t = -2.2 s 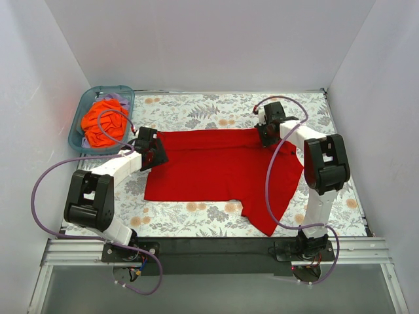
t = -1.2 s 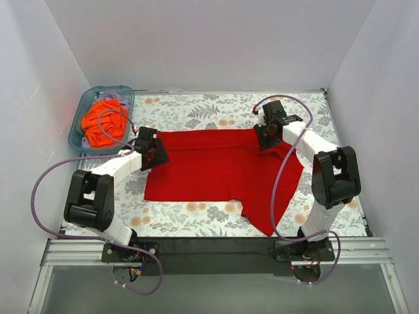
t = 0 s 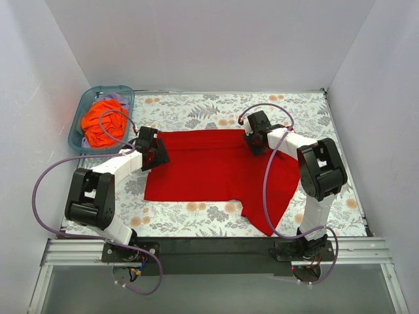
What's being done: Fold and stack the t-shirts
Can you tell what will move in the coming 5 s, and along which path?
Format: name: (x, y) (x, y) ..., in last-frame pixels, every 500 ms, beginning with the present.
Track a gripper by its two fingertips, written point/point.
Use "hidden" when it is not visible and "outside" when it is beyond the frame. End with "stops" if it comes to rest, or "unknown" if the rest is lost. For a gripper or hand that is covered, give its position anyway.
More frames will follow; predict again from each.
robot's left gripper: (158, 169)/(166, 158) (159, 169)/(166, 158) (159, 169)/(167, 159) (159, 169)/(167, 159) (159, 170)/(167, 159) (160, 169)/(167, 159) (160, 169)/(167, 159) (160, 169)/(167, 159) (160, 169)/(167, 159) (160, 147)/(166, 136) (160, 145)/(166, 135)
robot's right gripper: (255, 153)/(259, 151) (256, 151)/(260, 149) (258, 150)/(258, 150) (255, 152)/(255, 152) (260, 149)/(260, 149) (257, 152)/(259, 152) (259, 151)/(259, 151) (258, 150)/(259, 150) (250, 153)/(252, 152) (279, 131)/(284, 133) (284, 132)/(288, 134)

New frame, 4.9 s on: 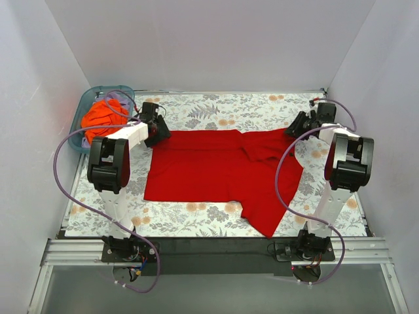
robot's left gripper: (161, 145)/(166, 135) (160, 145)/(166, 136) (161, 146)/(167, 134) (207, 143)/(216, 132) (230, 156)/(236, 148) (246, 154)/(251, 148) (249, 155)/(254, 149) (251, 157)/(256, 151) (253, 157)/(257, 153) (255, 155)/(255, 155) (254, 156)/(254, 156)
robot's right gripper: (285, 131)/(289, 133) (292, 131)/(295, 134) (297, 130)/(301, 133) (291, 154)/(294, 156) (287, 157)/(289, 160) (286, 156)/(288, 159) (286, 155)/(288, 157) (287, 153)/(289, 154) (287, 155)/(288, 156) (288, 157)/(288, 157) (290, 153)/(290, 153)

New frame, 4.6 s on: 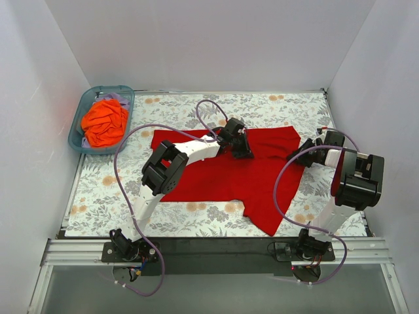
red t-shirt: (230, 169) (230, 169) (230, 169) (230, 169) (230, 169) (230, 168) (230, 159) stops
robot's left gripper: (255, 155)/(255, 155) (253, 156)/(253, 156) (250, 155)/(250, 155) (247, 159)/(249, 156) (211, 131)/(216, 124) (175, 137)/(178, 131) (174, 126)/(176, 121) (170, 128)/(175, 117) (155, 157)/(162, 144) (153, 184)/(156, 177) (151, 187)/(154, 181)
robot's right gripper: (288, 157)/(288, 157) (289, 154)/(289, 154) (284, 161)/(284, 161) (282, 164)/(284, 165) (288, 138)/(291, 140) (285, 133)/(287, 135) (287, 123)/(289, 125) (293, 117)/(297, 121) (292, 151)/(299, 154) (286, 165)/(293, 168) (286, 166)/(292, 168)

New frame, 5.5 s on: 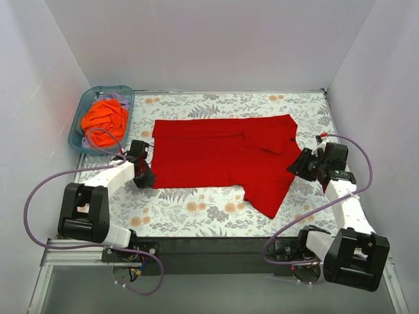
red t-shirt: (230, 156) (230, 156) (230, 156) (230, 156) (230, 158) (231, 158) (232, 154) (233, 149) (234, 146) stops
robot's left gripper: (153, 185)/(153, 185) (153, 185)/(153, 185) (153, 184)/(153, 184) (152, 184)/(152, 184) (149, 185)/(149, 185) (148, 175)/(148, 175) (150, 162)/(150, 162) (149, 155)/(149, 155) (151, 147)/(151, 147) stops
robot's right gripper: (288, 167)/(294, 170) (289, 178)/(296, 181) (290, 175)/(296, 178) (292, 177)/(294, 178) (298, 180)/(298, 180) (297, 176)/(297, 176) (298, 158)/(298, 158) (296, 150)/(296, 150) stops

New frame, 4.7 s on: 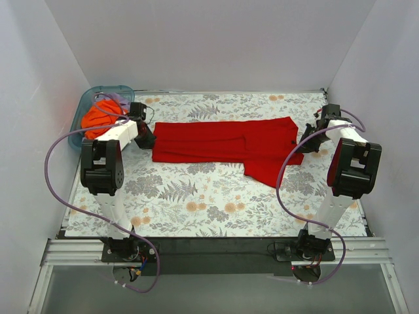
red t-shirt: (235, 145) (235, 144) (234, 144) (234, 144) (234, 144) (234, 144) (234, 144) (235, 145) (234, 151) (230, 166) (229, 168)
robot's left gripper: (154, 147)/(154, 147) (153, 149)/(153, 149) (153, 151)/(153, 151) (149, 153)/(153, 145) (145, 160)/(151, 146) (155, 167)/(158, 153) (158, 162)/(159, 156) (158, 160)/(158, 160) (156, 163)/(156, 163) (148, 189)/(148, 189) (139, 185)/(143, 169)
robot's right gripper: (296, 151)/(296, 151) (295, 146)/(295, 146) (295, 142)/(295, 142) (291, 141)/(293, 143) (292, 148)/(298, 151) (292, 159)/(298, 165) (295, 156)/(300, 162) (297, 156)/(300, 161) (302, 161)/(302, 161) (300, 178)/(301, 179) (298, 173)/(306, 179)

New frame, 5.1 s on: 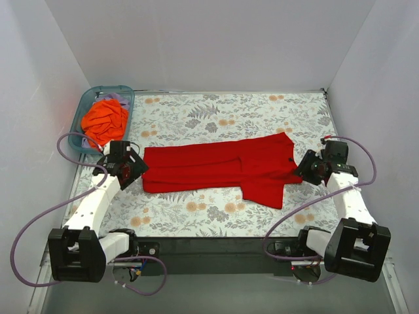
robot's left gripper: (137, 183)/(141, 166) (140, 179)/(145, 163) (142, 177)/(148, 161) (142, 176)/(148, 161) (142, 176)/(148, 161) (142, 176)/(148, 161) (148, 178)/(154, 163) (163, 186)/(167, 169) (164, 181)/(166, 166) (165, 172)/(166, 158) (163, 155)/(164, 142)
robot's right gripper: (293, 172)/(302, 177) (277, 198)/(286, 200) (279, 202)/(279, 202) (276, 182)/(276, 182) (270, 148)/(270, 148) (265, 134)/(265, 134) (261, 134)/(270, 135) (262, 157)/(275, 157) (265, 165)/(279, 164) (266, 166)/(281, 166) (272, 166)/(288, 166)

